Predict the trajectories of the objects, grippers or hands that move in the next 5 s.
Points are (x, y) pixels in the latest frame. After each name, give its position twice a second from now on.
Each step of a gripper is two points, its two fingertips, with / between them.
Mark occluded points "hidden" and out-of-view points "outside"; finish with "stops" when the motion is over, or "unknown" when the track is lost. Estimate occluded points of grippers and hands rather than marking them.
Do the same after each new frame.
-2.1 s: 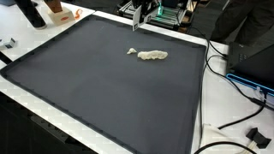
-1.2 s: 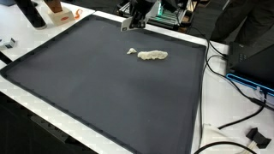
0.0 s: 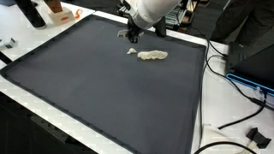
white dough scraper: (129, 33) (131, 35) (132, 36) (133, 37) (136, 38) (144, 42) (151, 46) (166, 47) (163, 39) (156, 37) (157, 37)
gripper: (126, 35)/(126, 36) (128, 37)/(128, 38) (127, 38)/(127, 38) (128, 39)/(128, 39) (133, 39)/(134, 39) (140, 44)/(141, 45) (149, 49)/(149, 49) (165, 51)/(165, 51) (163, 43)/(164, 43) (157, 38)/(158, 38) (159, 38)/(159, 38)

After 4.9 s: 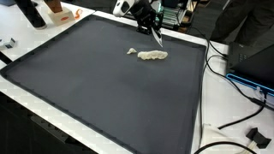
white dough scraper: (157, 37) (155, 37) (152, 37) (150, 37) (153, 36) (151, 35) (148, 34) (147, 35) (146, 41) (145, 50) (144, 53)
gripper: (159, 38)/(159, 38) (156, 40)/(157, 40) (153, 41)/(153, 41) (152, 40)/(153, 40) (155, 39)/(156, 39) (153, 39)/(154, 39) (148, 36)/(149, 37) (147, 36)/(148, 36) (146, 43)/(147, 44) (144, 52)/(145, 53) (144, 55)/(144, 55)

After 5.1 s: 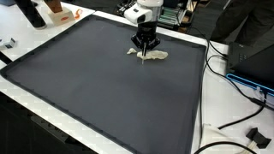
white dough scraper: (144, 53) (145, 52) (145, 49) (145, 51) (145, 54) (145, 57) (145, 55) (146, 50) (146, 52) (145, 58) (145, 59)
gripper: (144, 55)/(144, 55) (144, 55)/(145, 55) (144, 51)/(145, 51) (144, 52)/(145, 52) (144, 58)/(145, 58) (143, 61)/(144, 61) (144, 57)/(144, 57) (145, 51)/(146, 51) (145, 55)/(146, 55) (144, 61)/(145, 62) (143, 62)/(144, 62)

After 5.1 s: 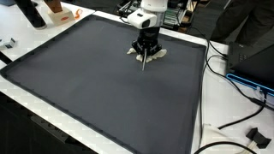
white dough scraper: (145, 59) (145, 54) (146, 52) (146, 50) (145, 49) (145, 54) (144, 58) (144, 60) (144, 62) (148, 55) (154, 42)
gripper: (144, 61)/(144, 61) (144, 56)/(145, 56) (145, 49)/(146, 49) (146, 48)/(146, 48) (145, 52)/(145, 52) (144, 56)/(145, 56) (143, 61)/(144, 61) (143, 62)/(144, 62) (143, 64)/(144, 64) (146, 61)/(147, 61) (151, 47)/(152, 47)

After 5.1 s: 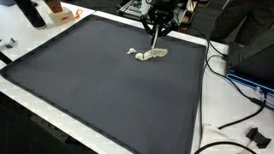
white dough scraper: (155, 40) (167, 33) (172, 30) (167, 31) (161, 33) (155, 34) (151, 33) (150, 34) (149, 34) (149, 35) (151, 35)
gripper: (152, 45)/(153, 46) (165, 39)/(166, 39) (171, 36)/(172, 36) (168, 37)/(169, 37) (162, 38)/(163, 38) (157, 38)/(158, 38) (153, 37)/(153, 37) (150, 37)/(151, 37) (150, 38)/(151, 38) (151, 39)/(151, 39) (153, 39)/(153, 39)

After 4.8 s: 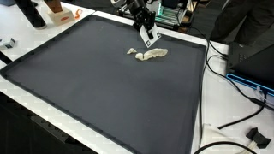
white dough scraper: (150, 35) (153, 35) (150, 35) (149, 33) (152, 20) (151, 11) (146, 13) (143, 20) (141, 27) (140, 31) (140, 33)
gripper: (151, 39)/(152, 39) (154, 39)/(154, 39) (150, 40)/(150, 40) (147, 38)/(148, 39) (150, 24)/(151, 24) (147, 16)/(148, 16) (141, 19)/(141, 19) (140, 25)/(140, 25) (139, 29)/(140, 29) (139, 32)/(139, 33) (139, 34)/(140, 35)

